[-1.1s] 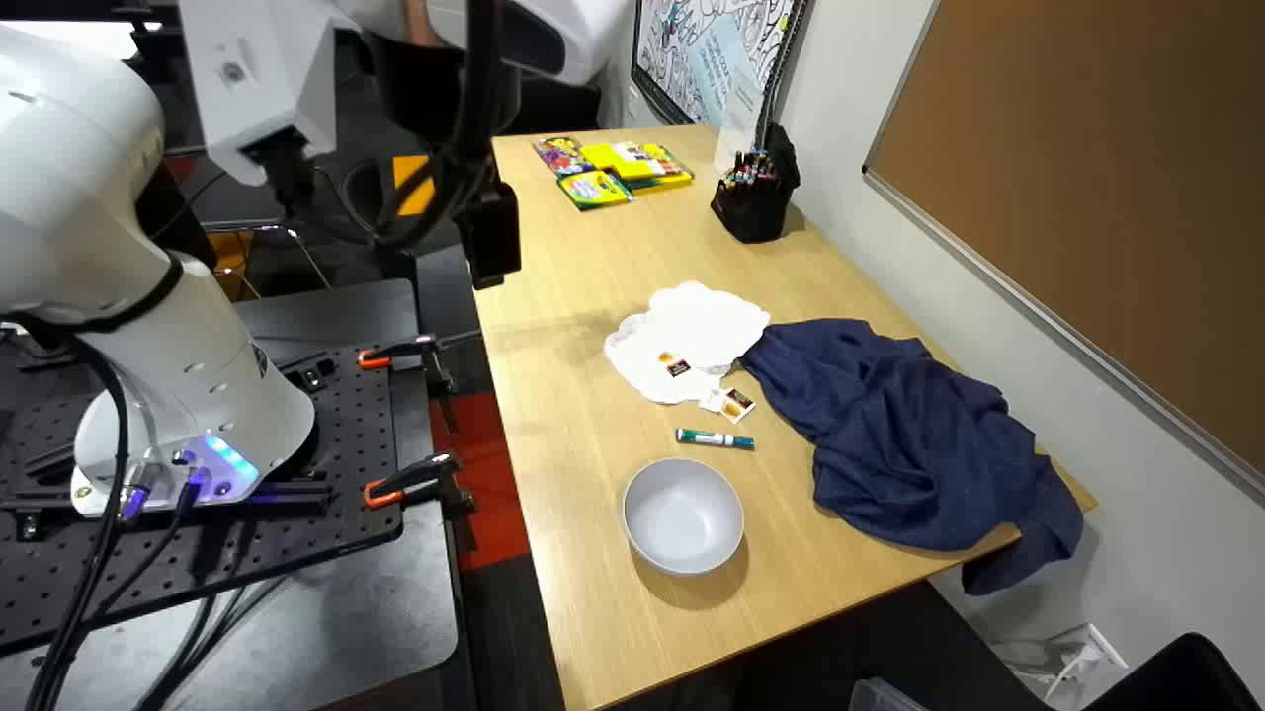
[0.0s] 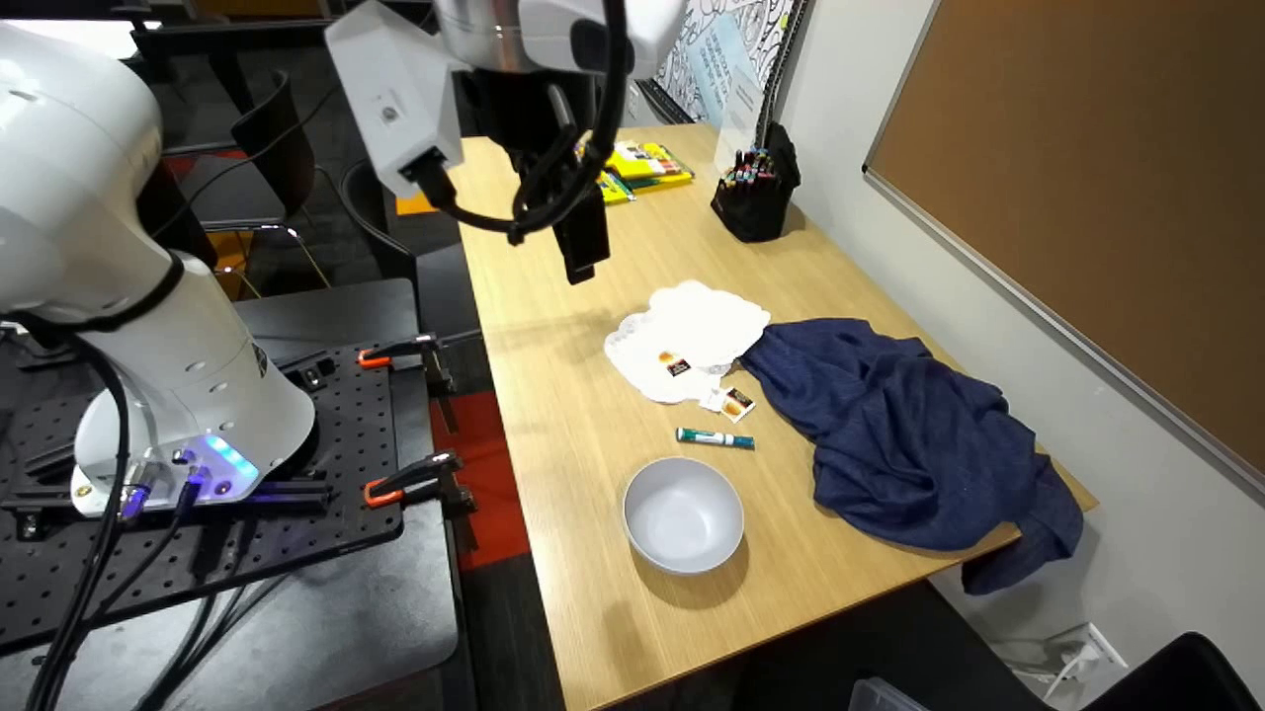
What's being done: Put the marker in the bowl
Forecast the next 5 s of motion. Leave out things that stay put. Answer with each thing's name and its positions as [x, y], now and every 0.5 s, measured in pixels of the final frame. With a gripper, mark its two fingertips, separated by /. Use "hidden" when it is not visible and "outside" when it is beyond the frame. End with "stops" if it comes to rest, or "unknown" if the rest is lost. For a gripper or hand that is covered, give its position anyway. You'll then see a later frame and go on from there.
gripper: [583, 276]/[541, 209] [656, 282]/[622, 227] [692, 316]/[666, 267] [710, 374]/[693, 324] [702, 423]/[688, 374] [700, 430]/[686, 382] [706, 417]/[694, 370] [717, 434]/[706, 387] [712, 455]/[702, 410] [719, 460]/[709, 415] [725, 449]/[717, 419]

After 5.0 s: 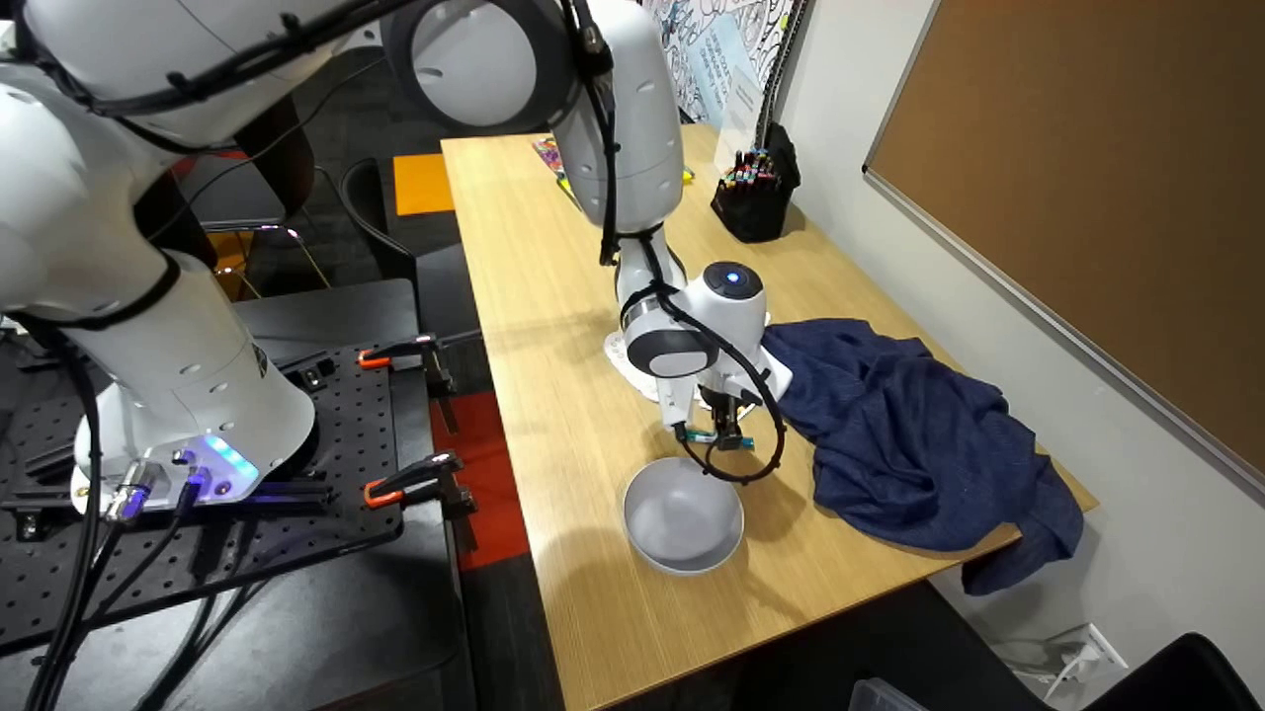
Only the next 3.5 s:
green and white marker: [715, 438] [714, 435] [717, 437] [730, 425] [737, 412] [724, 439] [714, 466] [692, 502]
gripper: [725, 449]/[717, 419] [724, 442]/[721, 431] [721, 447]/[719, 438] [738, 432]/[736, 423] [747, 419]/[744, 410] [731, 446]/[732, 435] [722, 476]/[724, 465] [701, 501]/[708, 480]

